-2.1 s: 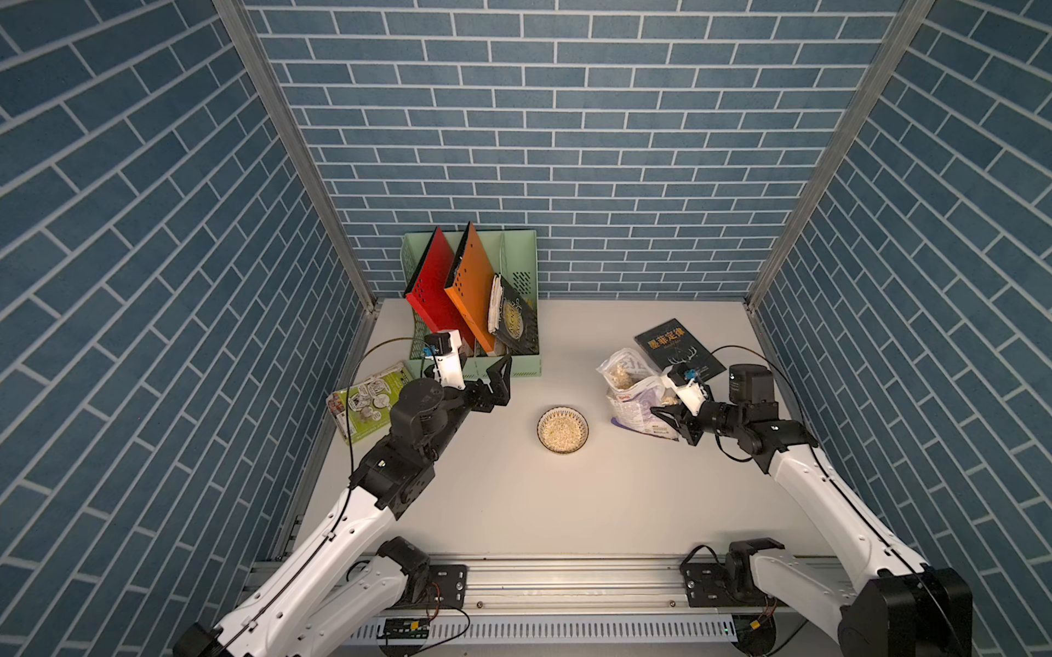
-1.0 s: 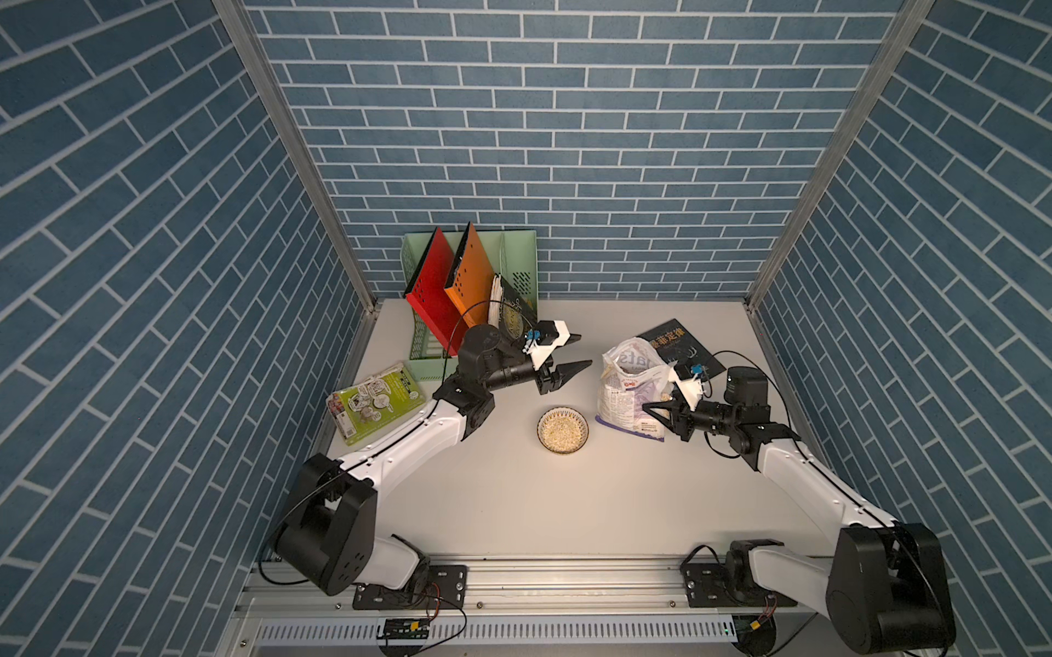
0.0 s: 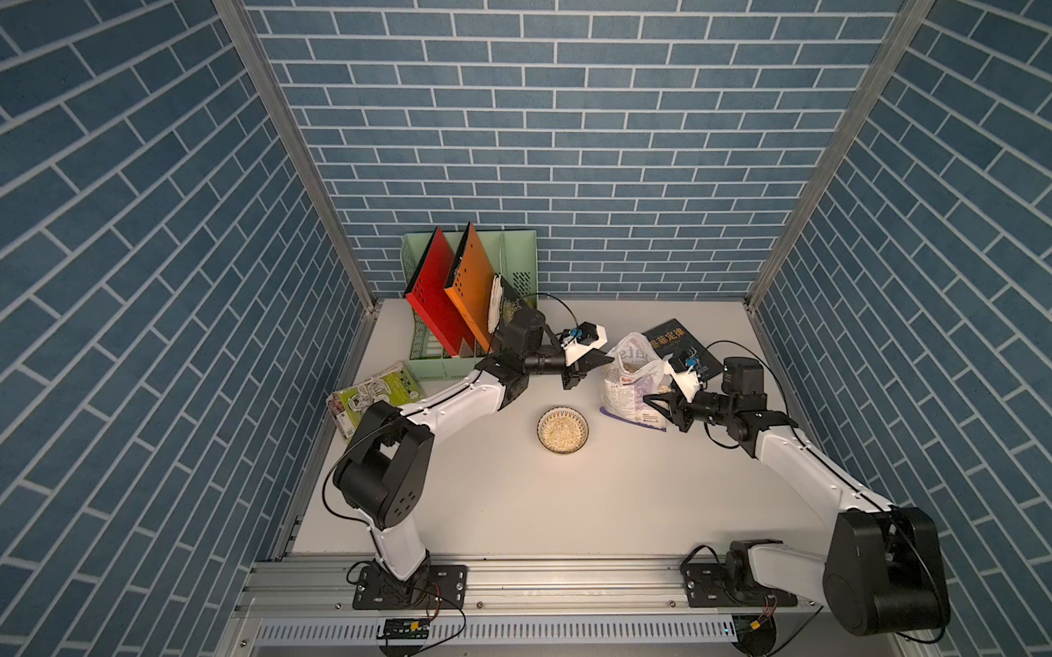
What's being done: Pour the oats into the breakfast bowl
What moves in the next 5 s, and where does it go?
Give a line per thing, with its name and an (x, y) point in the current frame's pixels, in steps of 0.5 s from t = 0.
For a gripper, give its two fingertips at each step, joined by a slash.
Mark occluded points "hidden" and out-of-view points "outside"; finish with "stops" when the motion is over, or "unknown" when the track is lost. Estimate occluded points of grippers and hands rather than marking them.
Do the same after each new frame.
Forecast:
white and purple oats bag: (636, 381) (631, 384) (625, 387) (627, 392) (624, 391) stops
robot's left gripper: (613, 358)/(613, 359) (606, 368)/(606, 369) (605, 366)/(606, 367) (602, 367)/(603, 368) (598, 364)/(599, 365) stops
robot's right gripper: (645, 397)/(650, 391) (649, 398)/(669, 379) (649, 371)/(652, 364) (658, 370)/(659, 370) (633, 370)/(639, 352) (637, 366)/(637, 366) (621, 369)/(625, 356) (616, 365)/(616, 365) (610, 364)/(610, 364) (607, 362)/(607, 361) (625, 361)/(625, 360)

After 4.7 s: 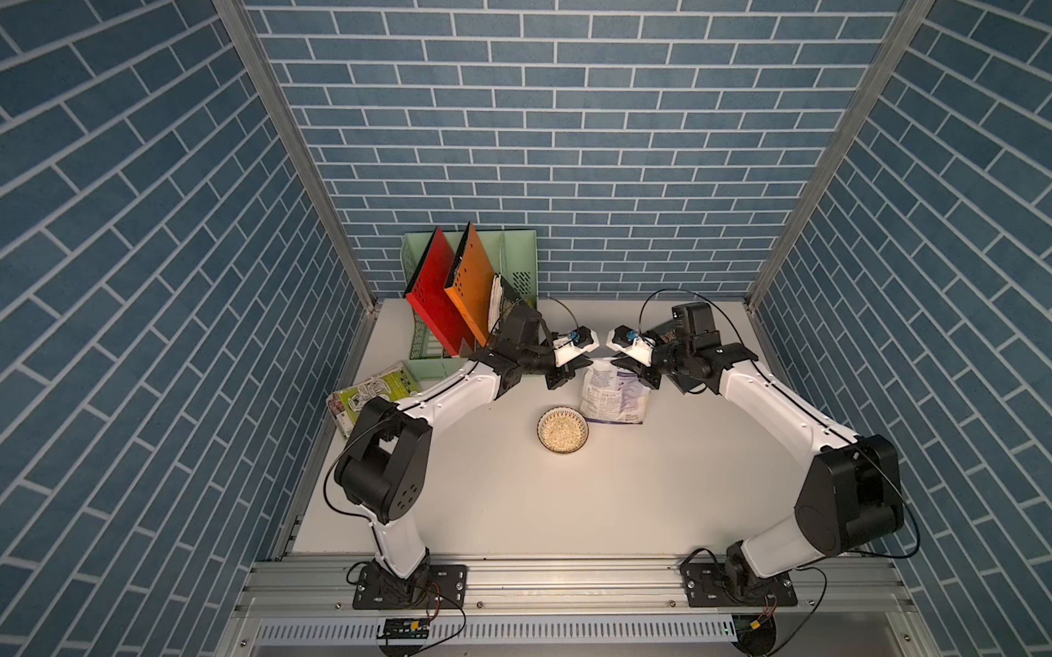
robot's left gripper: (591, 361)/(591, 362) (595, 363)/(595, 364) (593, 363)/(593, 364) (597, 352)/(601, 367) (613, 362)/(614, 363) (603, 352)/(605, 358) (594, 344)/(599, 361) (499, 349)/(535, 370) (387, 421)/(433, 402) (380, 427)/(425, 411) (405, 396)/(449, 393)
robot's right gripper: (614, 362)/(614, 359) (629, 363)/(629, 362) (645, 361)/(645, 361) (649, 364)/(649, 363) (649, 365)/(649, 364) (650, 366)/(650, 365) (649, 367)/(656, 351) (696, 359)/(734, 342) (697, 400)/(740, 400) (693, 395)/(735, 394) (694, 382)/(736, 382)

